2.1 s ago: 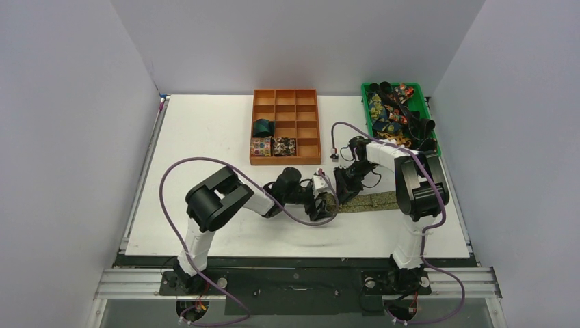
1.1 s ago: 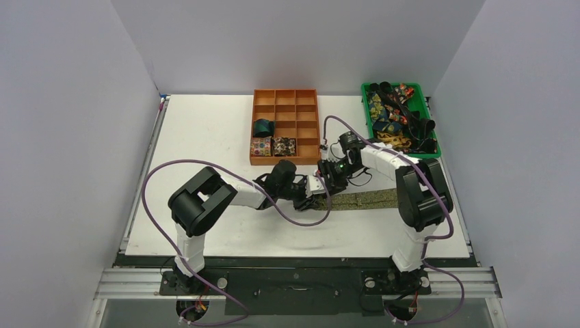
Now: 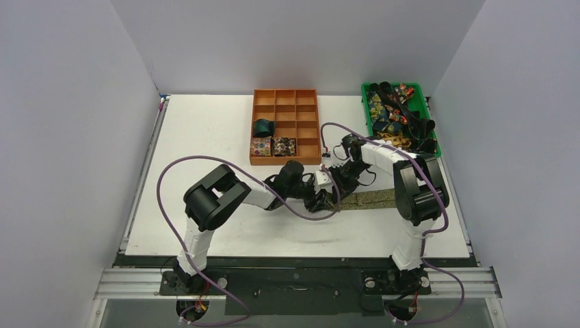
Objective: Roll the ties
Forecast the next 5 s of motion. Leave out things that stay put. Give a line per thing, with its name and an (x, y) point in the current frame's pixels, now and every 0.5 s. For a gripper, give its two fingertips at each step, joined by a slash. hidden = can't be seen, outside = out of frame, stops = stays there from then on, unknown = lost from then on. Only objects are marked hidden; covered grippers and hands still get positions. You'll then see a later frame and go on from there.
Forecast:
robot's left gripper: (329, 197)/(331, 206) (327, 200)/(328, 206) (326, 199)/(327, 206) (318, 196)/(320, 212) (334, 200)/(335, 210) (343, 196)/(344, 210) (341, 201)/(342, 209) (338, 201)/(339, 209) (338, 199)/(339, 210) (335, 194)/(338, 211) (340, 191)/(344, 206)

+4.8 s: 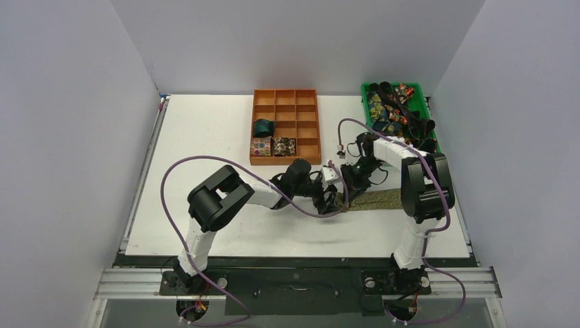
olive green patterned tie: (376, 200) (371, 198) (363, 196) (362, 196) (363, 196) (362, 201) (362, 201) (363, 201) (361, 202) (357, 204) (355, 207)
robot's left gripper: (337, 191)/(342, 208) (337, 200)/(339, 208) (324, 200)/(325, 205) (321, 194)/(324, 211) (333, 195)/(336, 205) (327, 196)/(328, 204) (327, 194)/(328, 207) (324, 191)/(328, 211) (338, 193)/(340, 209) (328, 199)/(329, 206) (328, 198)/(330, 208)
robot's right gripper: (344, 202)/(345, 202) (343, 202)/(344, 202) (330, 200)/(333, 200) (333, 199)/(335, 199) (335, 199)/(337, 199) (333, 190)/(343, 191) (330, 197)/(331, 197) (345, 202)/(347, 202) (342, 202)/(343, 202) (334, 195)/(342, 196) (330, 197)/(331, 197)

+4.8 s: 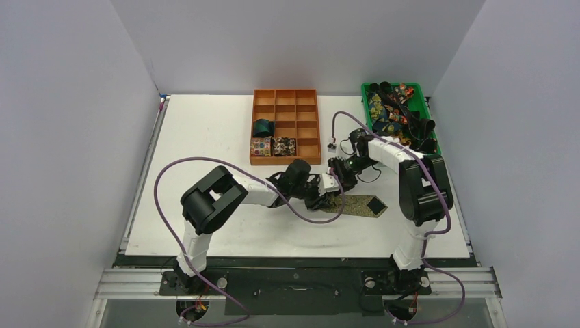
olive green patterned tie: (354, 205) (357, 211) (357, 209) (344, 204) (336, 201) (333, 200) (333, 199) (338, 198) stops
robot's left gripper: (328, 199)/(329, 206) (324, 194)/(328, 214) (306, 174)/(317, 196) (312, 194)/(319, 217) (320, 200)/(322, 207) (318, 199)/(320, 206) (319, 198)/(321, 206) (319, 194)/(324, 212) (332, 193)/(336, 204) stops
robot's right gripper: (326, 195)/(330, 196) (344, 207)/(345, 207) (345, 208)/(346, 207) (327, 205)/(328, 204) (322, 201)/(325, 200) (316, 195)/(324, 194) (321, 199)/(322, 199) (334, 197)/(335, 197) (336, 197)/(337, 197) (356, 188)/(364, 190) (341, 190)/(349, 194)

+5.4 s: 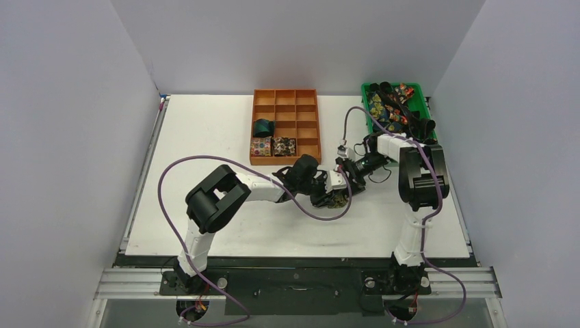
olive green patterned tie: (337, 198) (333, 198) (328, 198) (325, 199) (325, 193) (332, 157) (318, 143) (311, 148) stops
robot's left gripper: (332, 196)/(334, 204) (332, 195)/(333, 204) (314, 188)/(321, 211) (328, 192)/(333, 208) (317, 188)/(323, 211) (269, 164)/(283, 184) (238, 169)/(257, 181) (233, 174)/(253, 183) (232, 175)/(253, 184) (232, 172)/(252, 181) (223, 126)/(245, 131)
robot's right gripper: (332, 195)/(340, 198) (334, 196)/(336, 197) (334, 198)/(335, 198) (328, 198)/(330, 198) (330, 195)/(331, 195) (342, 152)/(342, 151) (324, 141)/(324, 139) (316, 146)/(316, 144) (313, 150)/(313, 148) (311, 154)/(313, 140) (318, 121)/(334, 100)

